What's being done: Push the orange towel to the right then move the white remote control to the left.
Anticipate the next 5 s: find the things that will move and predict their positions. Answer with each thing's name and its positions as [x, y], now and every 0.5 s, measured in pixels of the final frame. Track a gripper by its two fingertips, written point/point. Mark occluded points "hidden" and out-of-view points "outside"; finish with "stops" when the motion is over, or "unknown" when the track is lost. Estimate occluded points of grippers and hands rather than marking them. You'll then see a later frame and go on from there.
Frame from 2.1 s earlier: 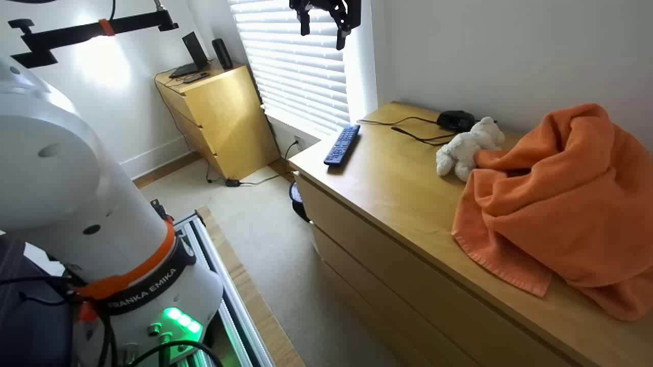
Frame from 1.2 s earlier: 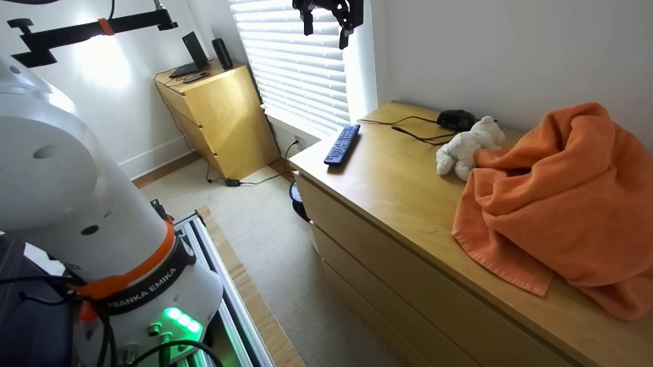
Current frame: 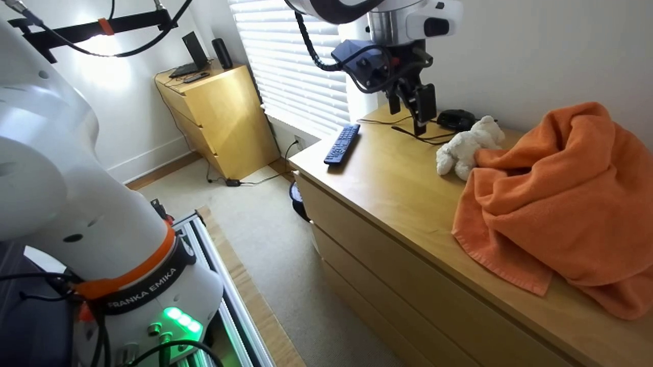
orange towel: [564, 207] [564, 207] [564, 207] [564, 207] [564, 207] [564, 207] [576, 213] [583, 218] stops
gripper: [420, 134]/[396, 115] [431, 159]/[408, 138] [434, 160]/[411, 138] [454, 157]/[432, 135] [460, 159]/[438, 136] [470, 176]/[448, 152] [491, 198]/[466, 171] [504, 204]/[478, 175] [495, 188]/[473, 160] [494, 199]/[477, 171] [488, 202]/[471, 174]

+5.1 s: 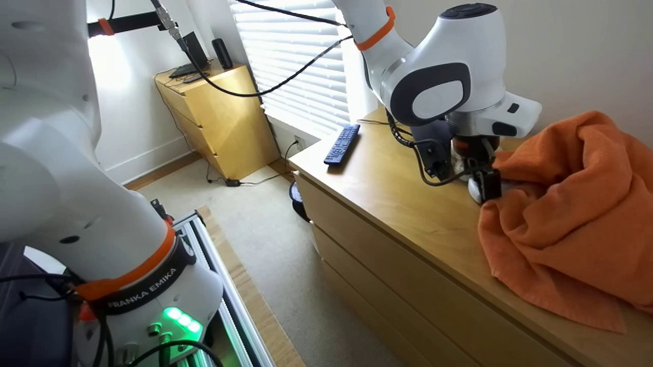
white remote control: [501, 192] [501, 192] [501, 192] [501, 192] [501, 192] [501, 192] [500, 191] [474, 179] [434, 151] [406, 122] [394, 118]
gripper: [486, 203]/[469, 175] [481, 200]/[464, 173] [485, 206]/[468, 178] [488, 204]/[472, 176] [494, 209]/[478, 180] [497, 206]/[480, 177] [492, 201]/[480, 182] [466, 192]/[457, 174] [424, 165]/[413, 147] [404, 135]/[386, 124] [397, 130]/[376, 124]

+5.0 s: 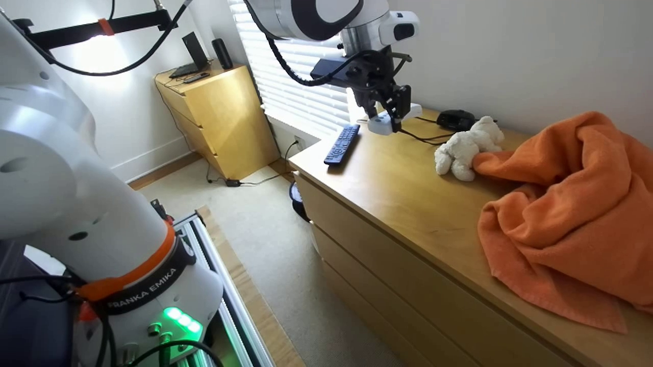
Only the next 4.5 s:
white remote control: [394, 118] [394, 118] [377, 126] [360, 136] [358, 144] [356, 151] stops
gripper: [397, 130]/[376, 124] [399, 129]/[378, 124] [381, 135]/[360, 130] [371, 147]/[349, 145] [370, 155]/[348, 154] [367, 160]/[345, 158] [376, 151]/[344, 150] [376, 137]/[344, 129] [404, 104]/[371, 95] [407, 72]/[376, 64]

